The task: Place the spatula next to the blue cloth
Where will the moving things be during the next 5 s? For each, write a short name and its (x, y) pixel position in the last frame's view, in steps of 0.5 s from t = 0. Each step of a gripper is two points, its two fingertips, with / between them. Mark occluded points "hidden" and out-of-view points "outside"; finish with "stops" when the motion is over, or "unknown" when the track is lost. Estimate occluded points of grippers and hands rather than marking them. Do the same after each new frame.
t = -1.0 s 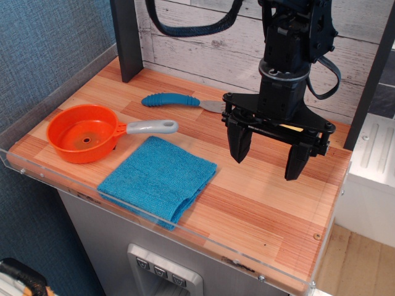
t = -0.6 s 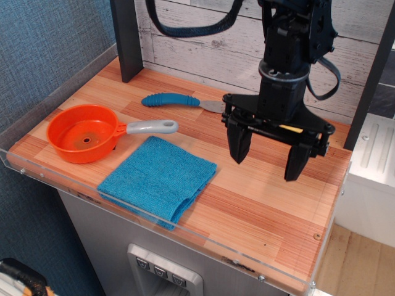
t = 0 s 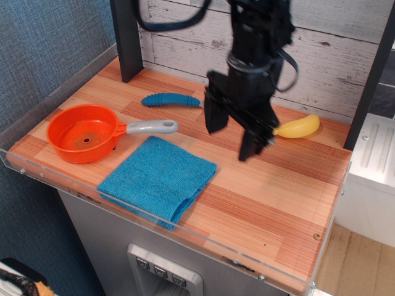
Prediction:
blue-handled toy fork: (187, 102) (187, 102) (187, 102) (187, 102) (187, 98) (187, 94) (193, 70) (209, 90) (234, 150) (263, 184) (273, 200)
black robot gripper: (210, 133)/(242, 160) (192, 93)/(208, 120) (181, 78)/(190, 103) (182, 89)/(188, 110) (185, 99)/(187, 110) (185, 96)/(187, 105) (190, 75)/(195, 83) (199, 95)/(213, 102) (223, 155)/(244, 161) (250, 189)/(273, 197) (260, 202)/(283, 211)

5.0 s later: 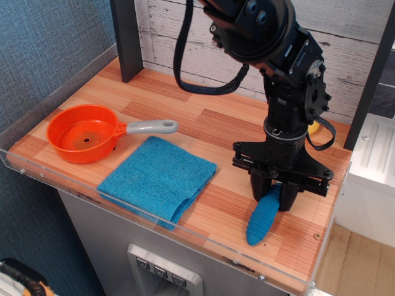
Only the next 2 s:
black robot gripper: (260, 202)/(283, 211) (245, 191)/(288, 206) (226, 143)/(277, 157) (140, 103)/(183, 119) (100, 95)/(139, 108)

